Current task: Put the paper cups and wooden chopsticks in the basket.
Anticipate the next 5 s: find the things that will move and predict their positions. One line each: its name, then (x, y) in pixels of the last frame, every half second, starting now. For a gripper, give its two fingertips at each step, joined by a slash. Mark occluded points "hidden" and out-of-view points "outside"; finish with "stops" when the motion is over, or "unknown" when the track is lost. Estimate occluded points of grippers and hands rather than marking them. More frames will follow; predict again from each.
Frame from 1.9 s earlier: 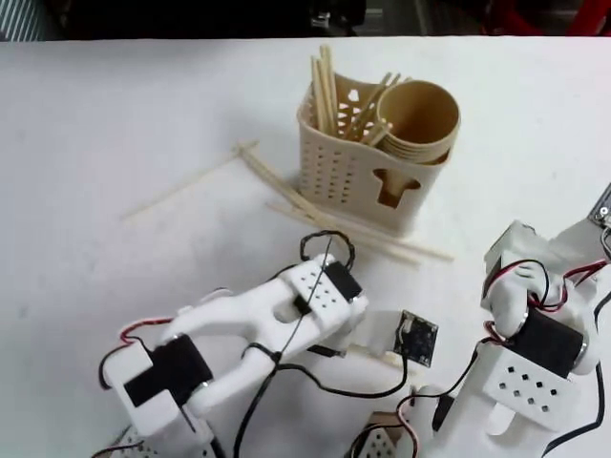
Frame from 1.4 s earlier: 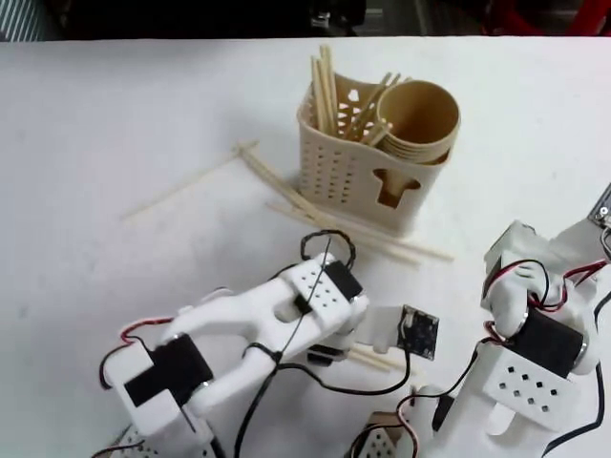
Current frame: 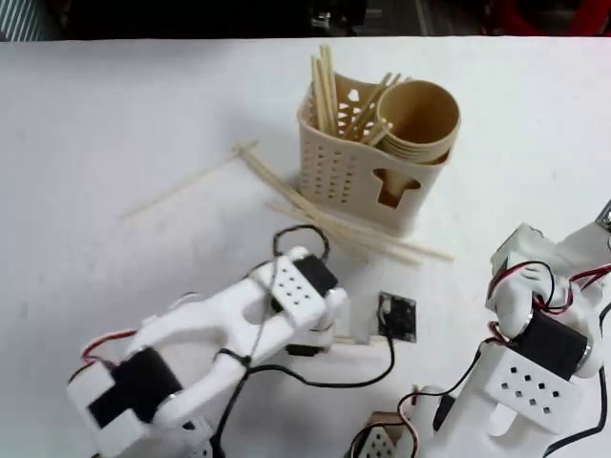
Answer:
wooden chopstick: (305, 340) (270, 282) (265, 199) (302, 83) (338, 50) (360, 80) (359, 125) stops
wooden chopstick: (309, 337) (273, 279) (268, 197) (305, 81) (341, 49) (364, 79) (363, 124) stops
left gripper: (300, 341)/(300, 335) (266, 285)/(263, 279) (268, 200)/(263, 195) (309, 72)/(300, 68) (349, 21)/(335, 18) (359, 72)/(341, 65) (300, 98)/(267, 80) (208, 166)/(189, 158) (135, 222)/(128, 222) (142, 235)/(135, 234) (149, 247)/(142, 246)
right gripper: (535, 248)/(541, 252) (535, 248)/(541, 252) (535, 248)/(541, 252) (535, 248)/(541, 252) (535, 248)/(541, 252) (535, 248)/(541, 252) (522, 244)/(530, 247) (459, 232)/(472, 232) (395, 220)/(413, 215) (329, 203)/(349, 192) (264, 187)/(285, 170)

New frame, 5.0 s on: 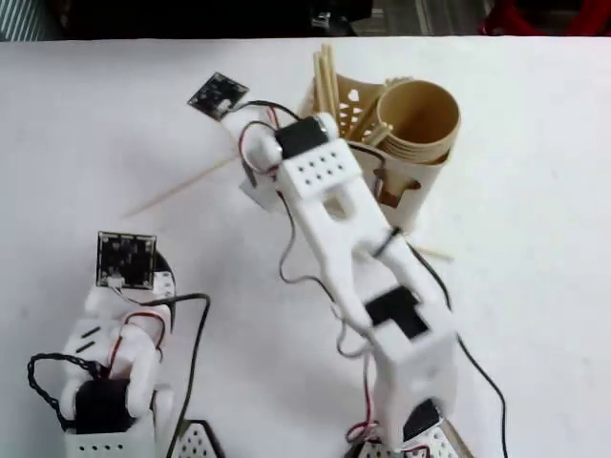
wooden chopstick: (359, 125) (359, 125) (367, 109) (364, 115) (361, 120) (359, 125) (359, 125) hidden (359, 125) (359, 125) hidden
wooden chopstick: (363, 124) (363, 124) (370, 108) (368, 114) (365, 119) (363, 124) (363, 124) hidden (363, 124) (363, 124) hidden
wooden chopstick: (294, 196) (294, 196) (298, 198) (284, 203) (271, 208) (258, 199) (263, 126) (314, 47) (342, 53) (346, 69) hidden
wooden chopstick: (305, 208) (305, 208) (306, 208) (294, 213) (281, 219) (270, 211) (274, 142) (320, 63) (342, 72) (344, 88) hidden
beige plastic basket: (372, 157) (373, 156) (380, 146) (377, 150) (375, 154) stops
right gripper: (264, 187)/(285, 170) (250, 183)/(273, 165) (267, 178)/(277, 170) (257, 185)/(266, 178) (248, 192)/(254, 186) (238, 184)/(244, 178) (247, 112)/(254, 107) (306, 39)/(315, 35) (338, 47)/(350, 44) (338, 63)/(361, 59) (312, 60)/(336, 56)

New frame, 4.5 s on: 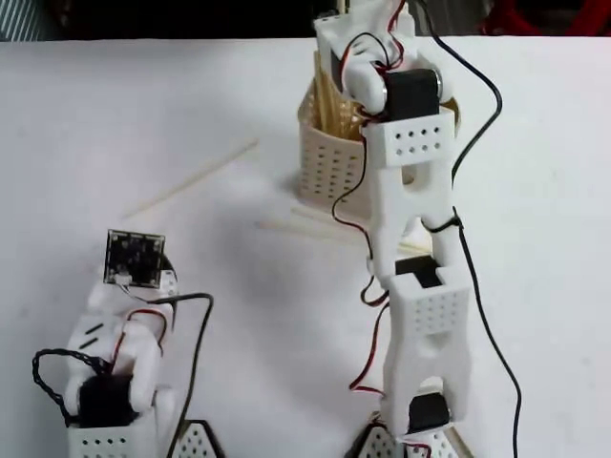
wooden chopstick: (346, 69) hidden (326, 100) (326, 100) (326, 100) (326, 100) (325, 97) stops
wooden chopstick: (344, 88) hidden hidden (321, 134) (321, 134) (321, 134) (320, 131) (320, 128) stops
wooden chopstick: (339, 239) (339, 239) (339, 239) (339, 239) (339, 239) (339, 239) (339, 239) (339, 239) (340, 240) (327, 261) (320, 276)
wooden chopstick: (372, 234) (372, 234) (372, 234) (372, 234) (372, 234) (372, 234) (373, 235) (373, 236) (375, 241) (359, 267) (346, 287)
right gripper: (338, 63)/(361, 59) (312, 60)/(336, 56) (284, 146)/(304, 131) (293, 236)/(308, 215) (301, 245)/(312, 220) (302, 246)/(313, 220) (301, 242)/(311, 218) (300, 236)/(307, 216) (305, 239)/(308, 227) (287, 256)/(290, 248) (280, 259)/(284, 252)

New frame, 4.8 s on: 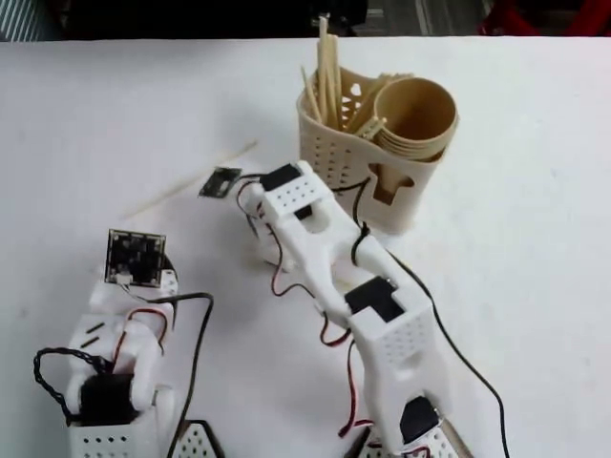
wooden chopstick: (319, 274) (322, 279) (325, 283) (335, 287) (334, 289) (308, 317) (291, 335) (298, 328) (309, 316) (320, 303) (325, 298)
wooden chopstick: (346, 285) (348, 289) (349, 293) (357, 300) (355, 304) (342, 305) (334, 305) stops
right gripper: (277, 258)/(281, 250) (284, 261)/(288, 254) (290, 265)/(295, 259) (313, 278)/(318, 271) (312, 282)/(323, 270) (313, 287)/(331, 269) (292, 307)/(314, 287) (283, 314)/(304, 296) (294, 305)/(310, 291) (305, 296)/(316, 285) (310, 292)/(318, 283)

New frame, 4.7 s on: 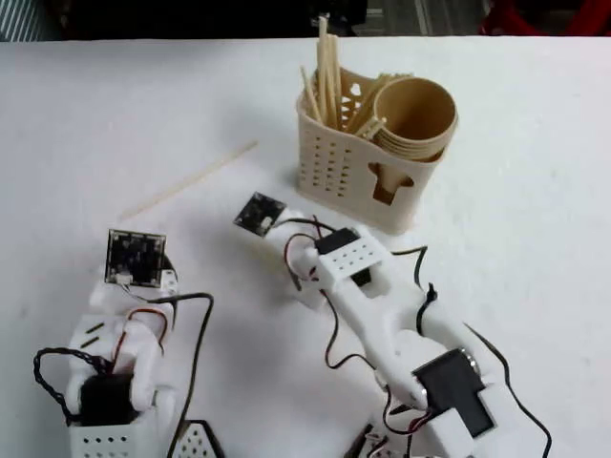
wooden chopstick: (325, 299) (325, 297) (325, 295) (307, 251) (311, 179) (362, 101) (368, 68) (336, 102) (320, 127) stops
wooden chopstick: (334, 305) (333, 303) (332, 301) (315, 258) (317, 190) (361, 111) (367, 77) (336, 110) (318, 131) stops
left gripper: (155, 249)/(148, 248) (155, 249)/(148, 248) (155, 249)/(148, 248) (155, 249)/(148, 248) (155, 249)/(145, 248) (159, 251)/(133, 248) (164, 253)/(138, 249) (166, 254)/(140, 250) (158, 248)/(135, 245) (139, 232)/(120, 232) (162, 215)/(142, 205)
right gripper: (309, 293)/(319, 283) (311, 291)/(318, 283) (312, 288)/(317, 282) (303, 254)/(309, 249) (311, 189)/(321, 187) (358, 91)/(373, 95) (376, 34)/(398, 37) (358, 86)/(383, 86) (355, 171)/(368, 173) (350, 219)/(360, 219) (350, 220)/(360, 221)

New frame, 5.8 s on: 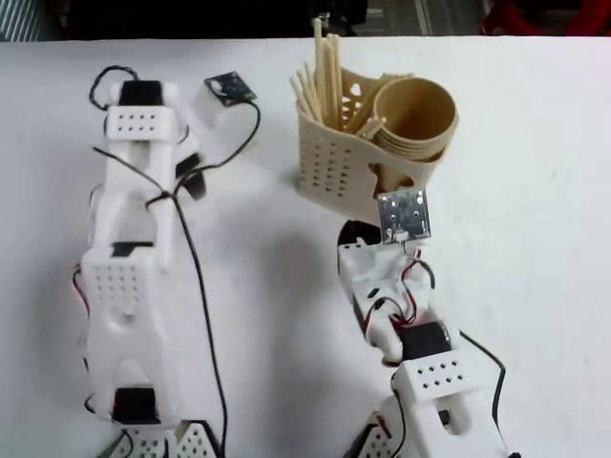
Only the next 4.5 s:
wooden chopstick: (190, 180) hidden hidden hidden hidden hidden hidden hidden hidden (358, 59)
left gripper: (198, 187)/(176, 162) (196, 182)/(184, 169) (193, 178)/(187, 172) (188, 169)/(183, 164) (180, 155)/(175, 150) (173, 141)/(168, 136) outside outside (373, 4)/(366, 0) (374, 31)/(359, 27)

